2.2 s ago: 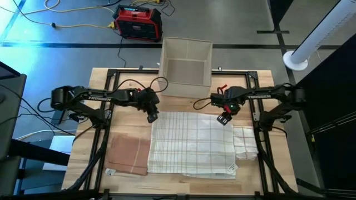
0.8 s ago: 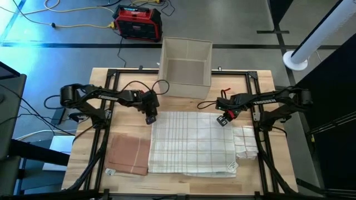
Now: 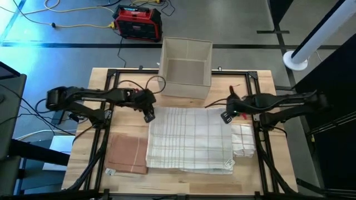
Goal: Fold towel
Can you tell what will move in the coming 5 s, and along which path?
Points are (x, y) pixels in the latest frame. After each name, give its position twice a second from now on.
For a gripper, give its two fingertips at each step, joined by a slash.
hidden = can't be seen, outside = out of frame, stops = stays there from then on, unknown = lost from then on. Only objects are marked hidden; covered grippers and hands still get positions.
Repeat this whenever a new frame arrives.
white towel with thin plaid lines: (190, 139) (190, 136) (188, 135) (184, 142) (182, 147) (182, 147) (184, 148) (186, 149) (185, 148) (181, 148) (181, 148)
robot's left gripper: (153, 108)/(153, 108) (153, 102)/(153, 103) (149, 116)/(149, 116) (147, 133)/(147, 133) (140, 137)/(139, 141) (150, 130)/(149, 134) (149, 139)/(149, 139) (157, 132)/(157, 132) (150, 130)/(150, 130) (152, 124)/(152, 124) (149, 122)/(149, 122)
robot's right gripper: (227, 109)/(227, 109) (239, 103)/(239, 103) (230, 139)/(230, 139) (223, 161)/(223, 161) (222, 177)/(223, 174) (217, 175)/(221, 170) (213, 181)/(213, 181) (219, 169)/(219, 169) (216, 169)/(216, 169) (217, 170)/(217, 170) (219, 164)/(225, 165)

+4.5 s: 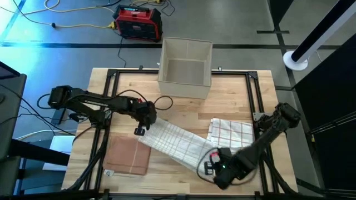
white towel with thin plaid lines: (181, 148) (181, 148) (181, 148) (181, 148) (185, 143) (180, 139) stops
robot's left gripper: (152, 124)/(152, 124) (149, 122)/(149, 122) (148, 121)/(148, 121) (145, 124)/(145, 124) (158, 124)/(158, 124) (162, 124)/(162, 124) (162, 124)/(162, 124) (159, 117)/(159, 117) (162, 137)/(162, 137) (160, 148)/(160, 148) (166, 127)/(166, 127)
robot's right gripper: (217, 170)/(217, 170) (219, 164)/(225, 165) (219, 161)/(226, 162) (221, 161)/(222, 161) (209, 150)/(209, 150) (176, 126)/(176, 126) (166, 129)/(167, 129) (169, 133)/(175, 131) (188, 142)/(188, 142) (191, 149)/(191, 149) (198, 130)/(198, 130)

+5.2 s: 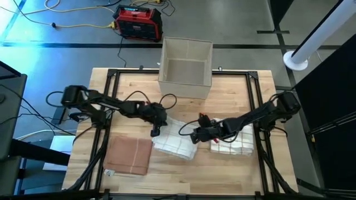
white towel with thin plaid lines: (176, 138) (174, 139) (174, 139) (175, 141) (181, 149) (184, 147) stops
rust brown towel: (127, 155) (127, 155) (127, 155) (128, 154) (132, 151) (136, 150) stops
white towel with brown checks: (231, 137) (231, 137) (231, 137) (231, 137) (231, 137) (231, 137) (230, 138) (230, 143) (231, 149) stops
robot's left gripper: (166, 125)/(166, 125) (167, 122)/(167, 122) (143, 141)/(143, 141) (134, 150)/(134, 150) (138, 139)/(138, 139) (144, 145)/(144, 145) (145, 139)/(145, 139) (144, 140)/(144, 140) (153, 137)/(153, 137) (162, 114)/(162, 114) (160, 99)/(160, 99)
robot's right gripper: (194, 130)/(194, 130) (195, 133)/(195, 133) (188, 136)/(188, 136) (182, 141)/(182, 141) (189, 146)/(189, 146) (193, 143)/(193, 143) (225, 138)/(225, 138) (227, 152)/(227, 152) (217, 157)/(217, 157) (206, 127)/(206, 127) (215, 119)/(215, 119)

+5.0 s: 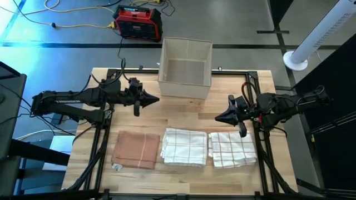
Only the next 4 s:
robot's left gripper: (160, 99)/(160, 99) (153, 109)/(153, 109) (144, 107)/(144, 107) (143, 113)/(143, 113) stops
robot's right gripper: (215, 119)/(215, 119) (222, 125)/(222, 125) (230, 118)/(230, 118) (227, 122)/(227, 122) stops

